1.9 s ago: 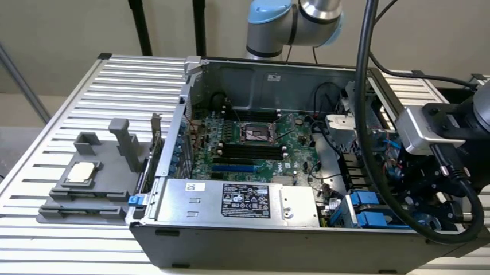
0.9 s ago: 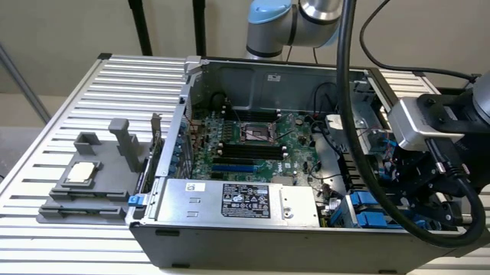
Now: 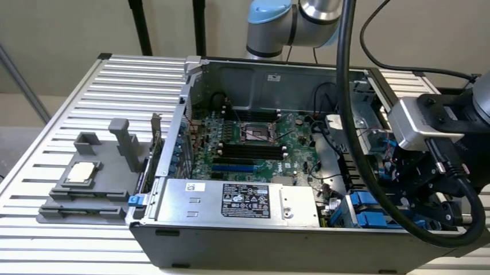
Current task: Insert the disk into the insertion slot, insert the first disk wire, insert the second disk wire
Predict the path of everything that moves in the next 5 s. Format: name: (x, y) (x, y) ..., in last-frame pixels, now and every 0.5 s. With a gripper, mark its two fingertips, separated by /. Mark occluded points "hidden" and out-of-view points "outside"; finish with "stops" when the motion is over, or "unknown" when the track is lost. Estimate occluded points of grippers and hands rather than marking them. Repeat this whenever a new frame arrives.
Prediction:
gripper: (392, 189)/(396, 199) (392, 189)/(396, 199) (397, 184)/(401, 194) (409, 173)/(413, 184) (415, 167)/(420, 178) (410, 166)/(415, 177) (405, 162)/(410, 174) stops

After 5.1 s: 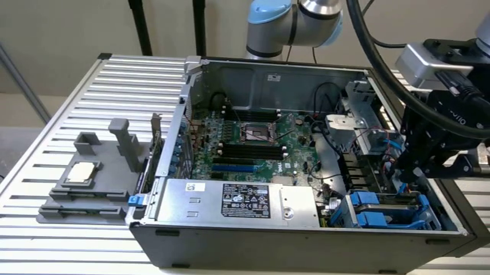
multicolored disk power cable: (388, 168) (388, 168) (388, 168) (386, 169) (384, 170) (382, 171) (380, 171) stops
gripper: (402, 165)/(409, 177) (403, 170)/(406, 174) (397, 174)/(399, 178) (396, 175)/(398, 180) (395, 179)/(397, 184) (392, 183)/(394, 187) stops

